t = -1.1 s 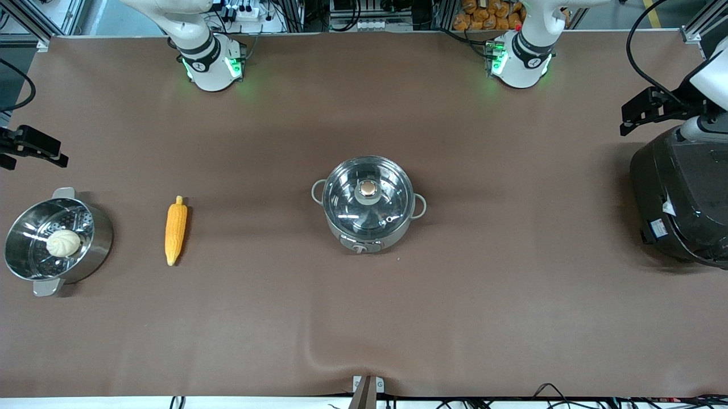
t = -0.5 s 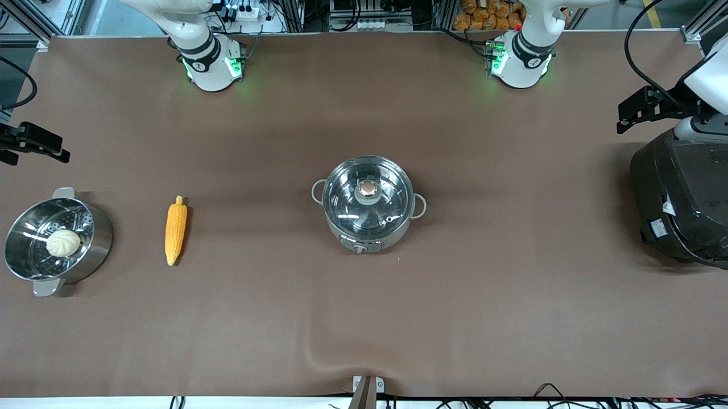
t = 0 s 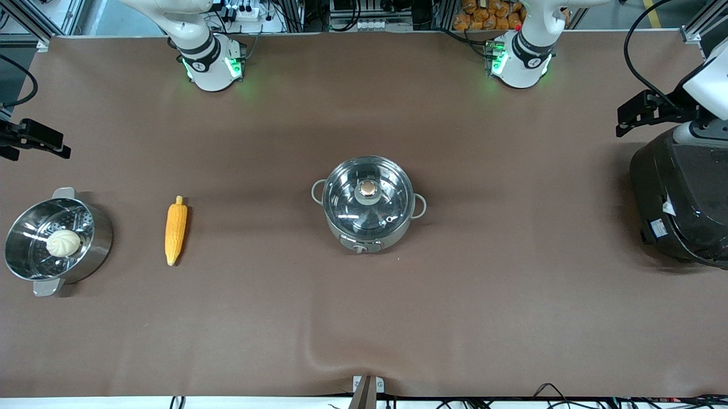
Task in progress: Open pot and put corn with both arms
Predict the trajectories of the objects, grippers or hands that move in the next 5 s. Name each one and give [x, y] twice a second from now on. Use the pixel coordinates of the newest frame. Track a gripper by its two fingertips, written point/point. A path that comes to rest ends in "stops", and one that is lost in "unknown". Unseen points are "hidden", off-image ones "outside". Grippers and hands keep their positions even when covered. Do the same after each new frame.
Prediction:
yellow corn cob: [175, 231] [175, 231] [175, 231] [175, 231] [175, 231] [175, 231] [175, 230] [176, 230] [193, 231] [273, 226] [352, 203]
glass pot lid with knob: [369, 197] [369, 197] [369, 197] [369, 197] [369, 197] [369, 197] [369, 197] [376, 199] [410, 211] [496, 242] [530, 240]
robot's left gripper: [619, 133]/[671, 138] [595, 144]/[644, 150] [548, 155]/[594, 159] [444, 184]/[484, 181] [366, 195]/[402, 192] [354, 192]/[387, 191] [355, 195]/[380, 191] [358, 195]/[375, 192] [398, 206]/[418, 200] [500, 246]/[519, 237] [533, 245]/[550, 236]
robot's right gripper: [20, 156]/[67, 154] [18, 157]/[65, 156] [53, 186]/[96, 184] [110, 207]/[146, 205] [141, 234]/[173, 231] [152, 238]/[181, 235] [153, 231]/[180, 229] [171, 231]/[184, 230] [180, 234]/[192, 231] [278, 227]/[290, 226] [349, 204]/[361, 205]

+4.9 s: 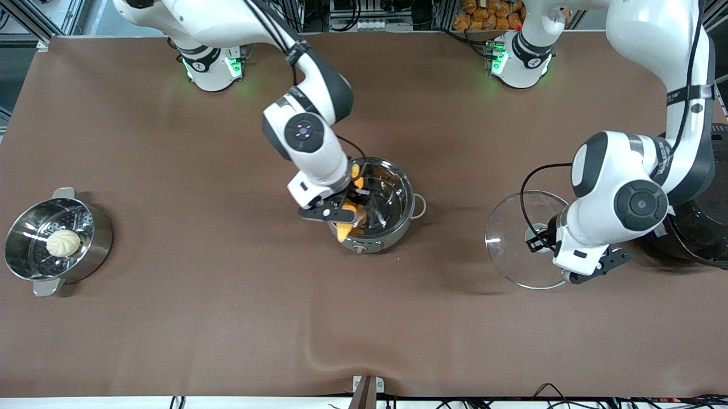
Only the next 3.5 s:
yellow corn cob: [350, 203] [366, 201] stops
glass pot lid with knob: [532, 240] [514, 245] [510, 248] stops
robot's left gripper: [533, 245]/[551, 236] [512, 250]/[528, 243] [508, 253]/[523, 246] [500, 253]/[524, 242] [517, 250]/[548, 236] [581, 205]/[621, 196] [612, 158]/[661, 157] [617, 134]/[668, 136]
robot's right gripper: [343, 205]/[355, 206] [353, 204]/[376, 207] [304, 212]/[338, 215] [195, 223]/[232, 227] [110, 202]/[153, 200] [58, 171]/[105, 166] [35, 170]/[83, 166] [23, 167]/[71, 166]

